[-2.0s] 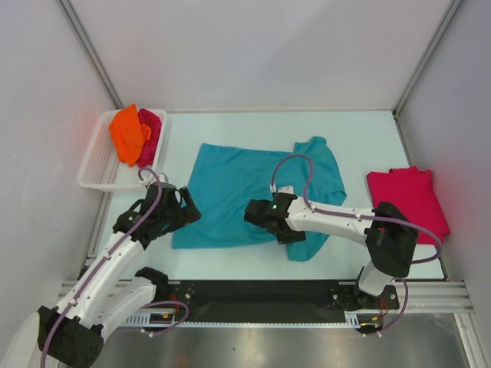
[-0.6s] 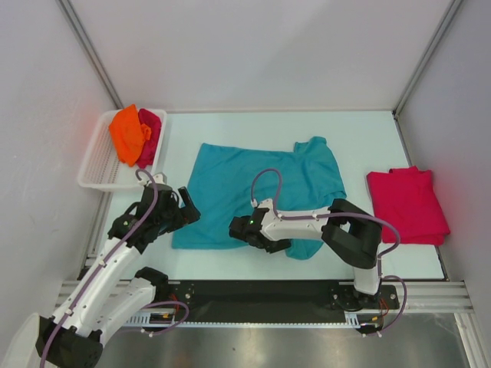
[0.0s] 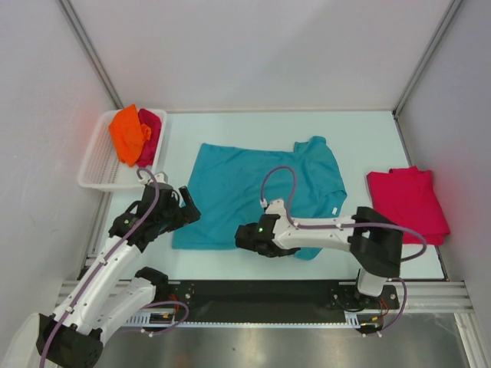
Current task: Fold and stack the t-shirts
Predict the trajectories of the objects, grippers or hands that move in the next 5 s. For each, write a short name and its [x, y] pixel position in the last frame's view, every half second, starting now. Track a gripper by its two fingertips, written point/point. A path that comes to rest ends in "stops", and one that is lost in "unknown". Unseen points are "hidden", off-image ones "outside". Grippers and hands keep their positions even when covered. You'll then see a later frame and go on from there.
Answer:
teal t-shirt: [263, 198] [266, 205] [269, 213] stops
robot's right gripper: [294, 245]/[294, 245] [304, 266]/[304, 266] [321, 281]/[321, 281] [300, 272]/[308, 274] [308, 278]/[316, 278] [305, 281]/[311, 281] [301, 284]/[301, 284] [298, 288]/[311, 287] [285, 241]/[297, 242] [283, 181]/[292, 183] [301, 167]/[309, 169]

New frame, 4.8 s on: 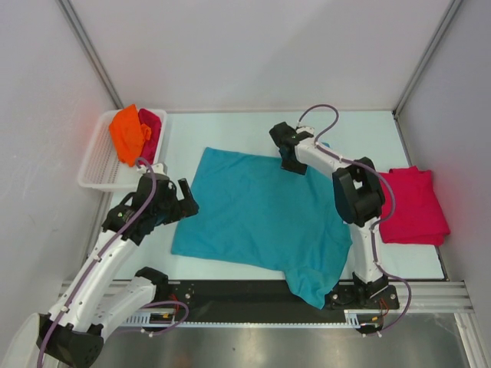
teal t-shirt: [269, 213] [272, 209] [276, 200] [277, 196] [278, 192] stops
robot's left gripper: [170, 215]/[197, 206] [170, 213]/[197, 205] [170, 210]/[197, 203] [170, 210]/[197, 203] [170, 211]/[197, 203] [170, 210]/[197, 203] [170, 208]/[197, 201] [167, 208]/[194, 200] [158, 199]/[187, 195] [151, 192]/[181, 190] [148, 192]/[179, 189]
robot's right gripper: [293, 170]/[301, 172] [306, 159]/[314, 162] [304, 147]/[311, 150] [305, 144]/[311, 147] [305, 140]/[310, 142] [298, 142]/[306, 144] [288, 123]/[297, 125] [263, 136]/[274, 136] [256, 170]/[266, 168] [303, 204]/[312, 206] [310, 206]/[320, 208]

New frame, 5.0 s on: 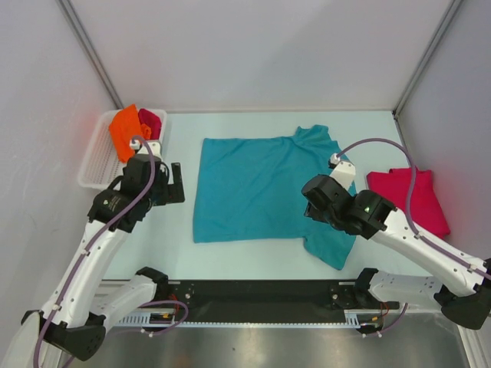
robot's left gripper: [148, 192]/[179, 190] [145, 193]/[175, 188] [171, 195]/[196, 188] [190, 231]/[214, 225] [194, 231]/[218, 231] [182, 217]/[209, 220] [172, 207]/[199, 212] [169, 217]/[196, 220] [180, 230]/[206, 227] [186, 243]/[210, 237] [193, 241]/[217, 236]
robot's right gripper: [309, 206]/[319, 208] [322, 205]/[332, 209] [322, 215]/[334, 220] [317, 248]/[327, 252] [324, 265]/[332, 269] [325, 258]/[334, 262] [330, 251]/[342, 254] [326, 249]/[338, 250] [309, 247]/[320, 247] [307, 247]/[318, 246] [312, 250]/[319, 249]

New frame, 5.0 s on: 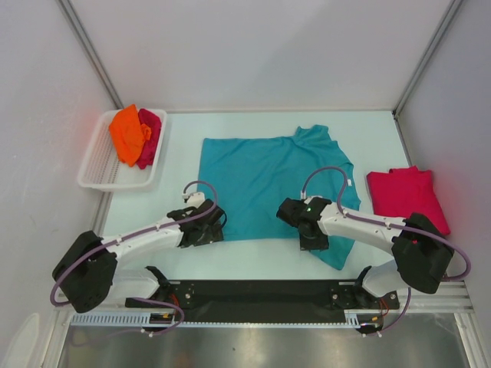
robot's left gripper: [192, 241]/[216, 236] [194, 239]/[218, 234] [195, 238]/[218, 234] [196, 238]/[216, 235] [194, 239]/[217, 235] [195, 238]/[216, 236] [208, 236]/[208, 236] [203, 230]/[203, 230] [204, 223]/[204, 223] [201, 202]/[201, 202] [206, 201]/[206, 201]
robot's right gripper: [311, 249]/[319, 249] [313, 253]/[321, 253] [316, 260]/[317, 260] [318, 260]/[318, 260] [314, 259]/[322, 258] [320, 253]/[320, 253] [320, 252]/[320, 252] [324, 257]/[324, 257] [316, 245]/[316, 245] [320, 215]/[320, 215] [320, 207]/[320, 207]

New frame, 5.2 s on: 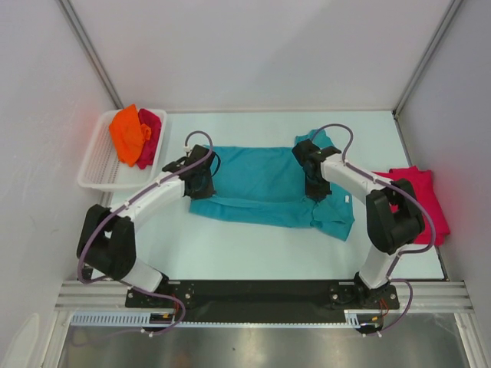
robot's left gripper: [207, 196]/[208, 196] [195, 193]/[219, 189] [193, 194]/[218, 189] [191, 197]/[216, 192] stops
robot's right gripper: [318, 200]/[318, 200] [313, 196]/[317, 196] [315, 184]/[320, 184] [313, 195]/[318, 195] [316, 212]/[321, 212] [317, 208]/[319, 208] [321, 205]/[321, 205] [330, 188]/[330, 188] [338, 186]/[338, 186] [340, 180]/[343, 181] [338, 175]/[342, 176]

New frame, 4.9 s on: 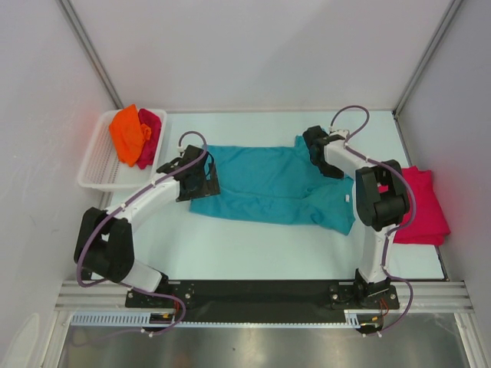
robot's left gripper: [189, 198]/[214, 193] [190, 158]/[216, 157] [174, 154]/[199, 153] [177, 141]/[201, 145] [182, 141]/[205, 144] [184, 142]/[207, 146] [186, 141]/[208, 144] [188, 141]/[210, 144] [192, 141]/[213, 143] [201, 150]/[216, 150] [210, 150]/[210, 150]
robot's right gripper: [340, 177]/[343, 177] [330, 145]/[333, 146] [325, 140]/[329, 141] [324, 128]/[327, 131] [329, 129]/[333, 132] [331, 134]/[336, 137] [325, 133]/[330, 136] [323, 130]/[327, 133] [323, 129]/[327, 132] [320, 132]/[324, 135] [319, 135]/[319, 135]

